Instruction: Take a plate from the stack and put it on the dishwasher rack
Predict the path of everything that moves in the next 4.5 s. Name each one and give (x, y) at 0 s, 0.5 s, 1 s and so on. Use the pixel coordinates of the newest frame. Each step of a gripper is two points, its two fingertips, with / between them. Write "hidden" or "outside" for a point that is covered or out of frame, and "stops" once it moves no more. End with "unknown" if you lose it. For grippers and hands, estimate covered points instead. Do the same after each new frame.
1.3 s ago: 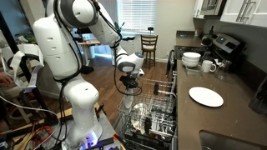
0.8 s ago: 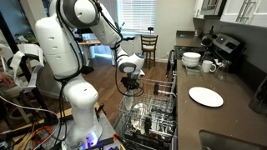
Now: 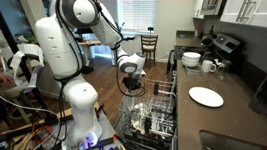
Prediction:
gripper: (129, 92)/(129, 92) (130, 93)/(130, 93) (130, 94)/(129, 93) (129, 94)/(129, 94) (131, 95)/(130, 94) (131, 96)/(130, 96) (130, 96)/(130, 95) (132, 96)/(127, 94) (133, 96)/(125, 92) (132, 92)/(123, 89)

